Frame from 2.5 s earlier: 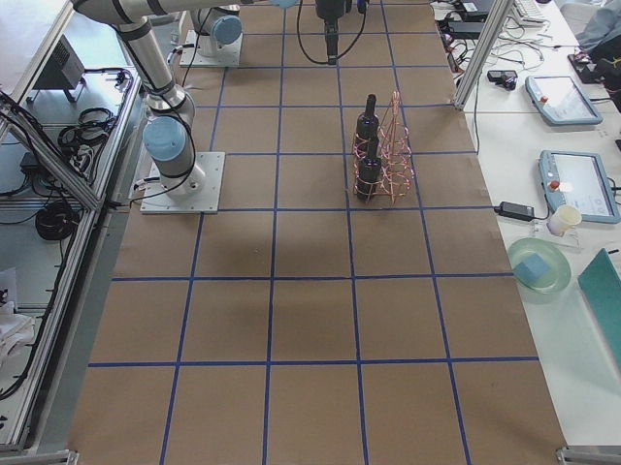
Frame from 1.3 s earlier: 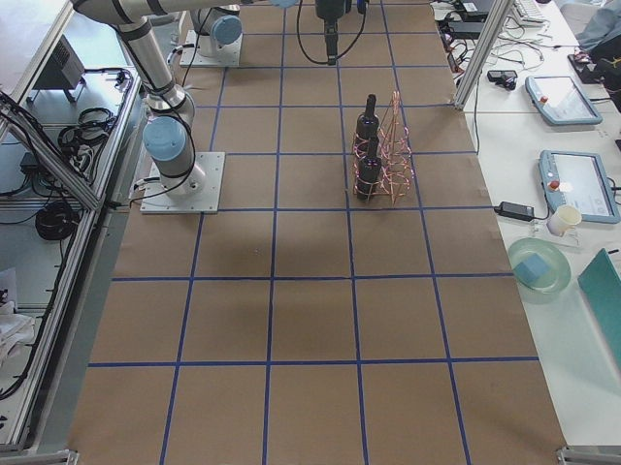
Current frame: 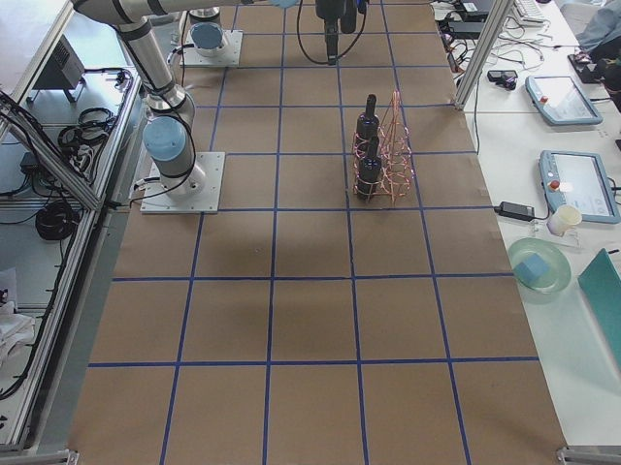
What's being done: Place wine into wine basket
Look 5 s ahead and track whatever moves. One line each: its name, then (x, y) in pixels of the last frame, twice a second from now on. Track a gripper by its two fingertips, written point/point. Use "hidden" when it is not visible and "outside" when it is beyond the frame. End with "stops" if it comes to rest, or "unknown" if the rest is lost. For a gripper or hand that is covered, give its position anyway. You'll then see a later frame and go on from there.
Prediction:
dark wine bottle: (348, 8) (329, 24) (312, 35) (303, 43) (302, 47) (300, 49) stops
robot's left gripper: outside outside/(328, 2) (309, 16)/(310, 20) (303, 23)/(303, 27) (303, 26)/(303, 30) (304, 25)/(305, 31) outside/(314, 9) outside outside stops
robot's right gripper: (331, 48)/(332, 67) (331, 48)/(332, 67) (331, 48)/(332, 67) (331, 47)/(332, 67) (331, 47)/(332, 66) (331, 47)/(332, 67) (331, 46)/(331, 66) (336, 34)/(333, 52) (324, 12)/(317, 28) (304, 9)/(295, 22) (298, 15)/(291, 27)

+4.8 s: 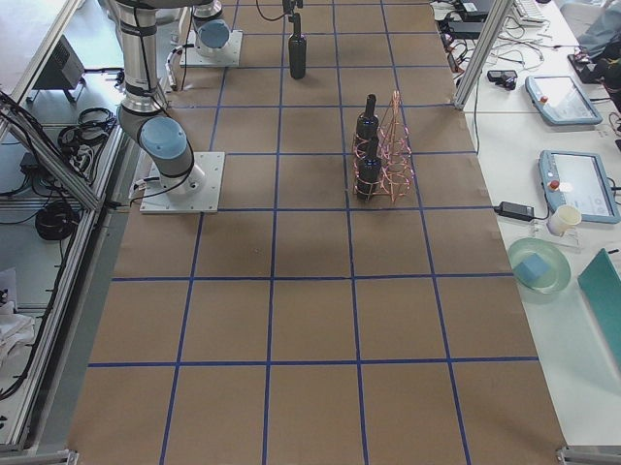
dark wine bottle: (297, 49) (297, 49) (297, 49) (299, 48) (301, 48) (307, 58) (316, 79) (325, 99) (337, 113) (352, 118) (367, 123)
robot's right gripper: (300, 11)/(292, 24) (297, 19)/(292, 28) (298, 22)/(294, 29) (298, 23)/(295, 29) (298, 23)/(296, 27) (303, 29)/(301, 34) (306, 52)/(305, 58) (324, 75)/(324, 82) (343, 84)/(344, 91) (367, 92)/(368, 100) (377, 97)/(379, 105)

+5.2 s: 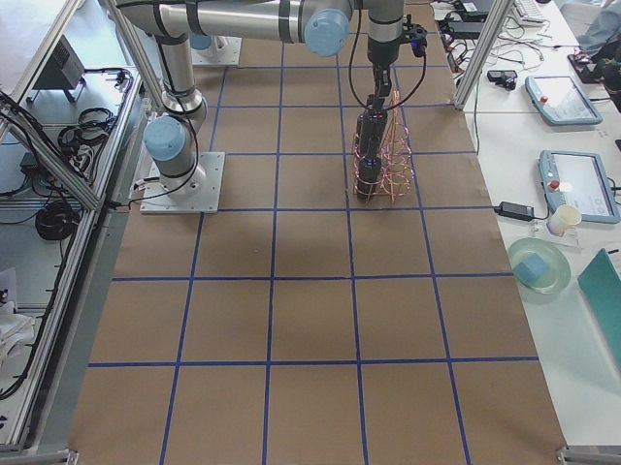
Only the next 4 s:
dark wine bottle: (373, 125) (373, 133) (373, 142) (373, 150) stops
robot's right gripper: (378, 98)/(380, 105) (378, 104)/(380, 112) (380, 121)/(382, 129) (381, 121)/(383, 130) (372, 88)/(376, 110) (336, 60)/(337, 81) (316, 59)/(315, 79) (328, 53)/(327, 73) (329, 51)/(328, 70)

